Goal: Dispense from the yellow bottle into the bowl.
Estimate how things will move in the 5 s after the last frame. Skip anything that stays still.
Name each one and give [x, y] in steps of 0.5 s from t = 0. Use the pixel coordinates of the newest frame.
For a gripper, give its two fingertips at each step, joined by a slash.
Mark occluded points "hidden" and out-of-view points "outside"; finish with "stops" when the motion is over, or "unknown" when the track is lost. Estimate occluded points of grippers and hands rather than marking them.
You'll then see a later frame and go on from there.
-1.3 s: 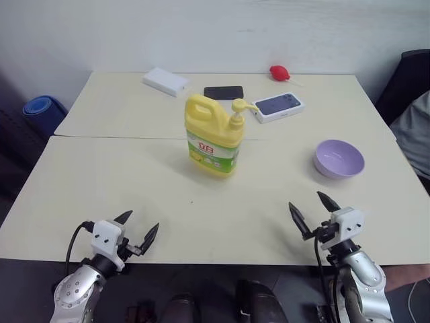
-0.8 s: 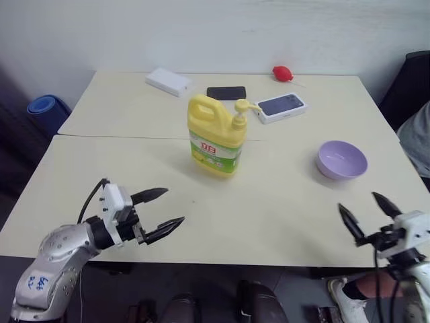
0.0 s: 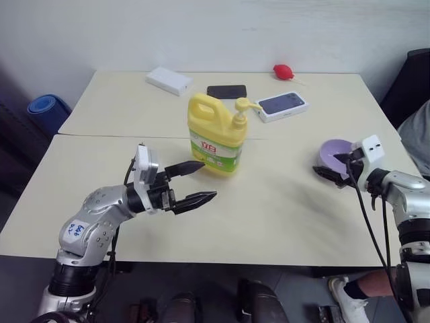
purple bowl: [341, 159] [341, 159] [332, 157] [306, 145] [277, 130] [271, 118] [271, 112] [271, 112] [270, 111] [269, 111] [274, 120]
left gripper: [205, 164]/[217, 192] [197, 162]/[212, 187] [195, 160]/[211, 186] [217, 124]/[228, 141] [244, 80]/[249, 85] [249, 71]/[252, 74] [252, 83]/[255, 85] [253, 79]/[256, 81] [254, 81]/[257, 84] [255, 85]/[257, 87] [252, 78]/[255, 81]
right gripper: [312, 167]/[333, 155] [311, 168]/[325, 160] [311, 162]/[317, 159] [294, 157]/[298, 152] [272, 151]/[275, 145] [267, 141]/[270, 135] [266, 134]/[269, 128] [265, 134]/[269, 128] [264, 133]/[267, 126] [263, 133]/[266, 126] [267, 141]/[271, 134]

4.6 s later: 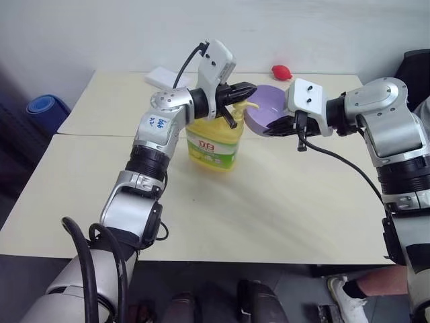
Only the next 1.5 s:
purple bowl: [269, 111] [275, 122] [327, 166] [340, 175]
left gripper: [255, 85]/[257, 88] [251, 77]/[254, 79] [184, 133]/[188, 135] [160, 184]/[169, 202]
right gripper: [263, 133]/[266, 126] [268, 143]/[272, 136] [318, 183]/[322, 177] [335, 184]/[347, 166]

